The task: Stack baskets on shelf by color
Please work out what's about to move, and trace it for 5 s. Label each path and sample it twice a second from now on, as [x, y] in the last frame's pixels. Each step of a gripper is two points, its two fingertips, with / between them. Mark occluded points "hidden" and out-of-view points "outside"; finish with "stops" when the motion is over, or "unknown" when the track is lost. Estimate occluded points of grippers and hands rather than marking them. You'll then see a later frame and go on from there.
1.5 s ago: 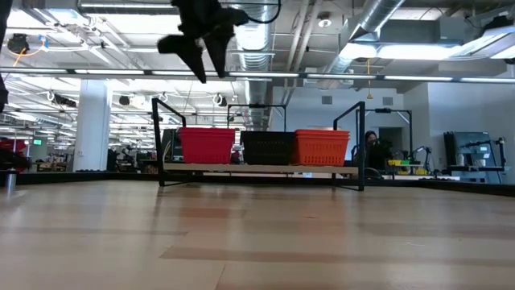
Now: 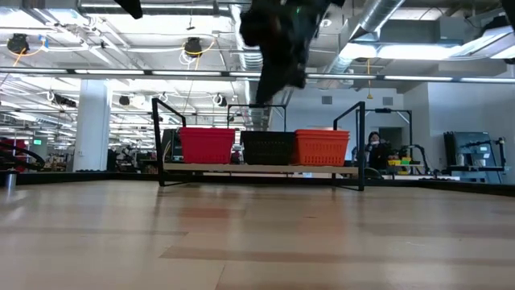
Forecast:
right gripper: [257, 103]/[262, 104] [259, 122]/[263, 123] [256, 126]/[260, 127] [252, 126]/[255, 128] [245, 128]/[248, 130] [245, 139]/[249, 141] [247, 142]/[250, 144] [275, 145]/[278, 146] [291, 141]/[294, 142] [299, 138]/[302, 139] outside

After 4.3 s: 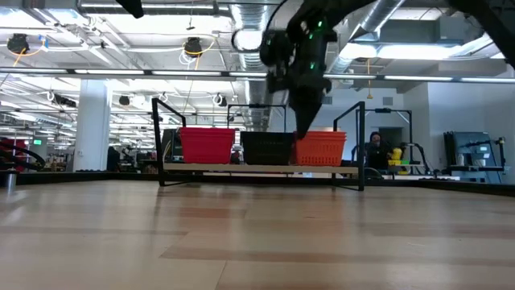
left gripper: [138, 18]/[142, 16] outside outside [152, 86]/[155, 82] [146, 98]/[150, 94] [137, 116]/[140, 113] [136, 95]/[139, 92] [132, 70]/[135, 66] [126, 65]/[129, 61] stops
right gripper: [299, 138]/[302, 139] outside outside outside outside [419, 44]/[420, 48] [422, 34]/[422, 37] [423, 34]/[424, 37] [424, 47]/[424, 51] [424, 56]/[425, 59] [424, 56]/[425, 59]

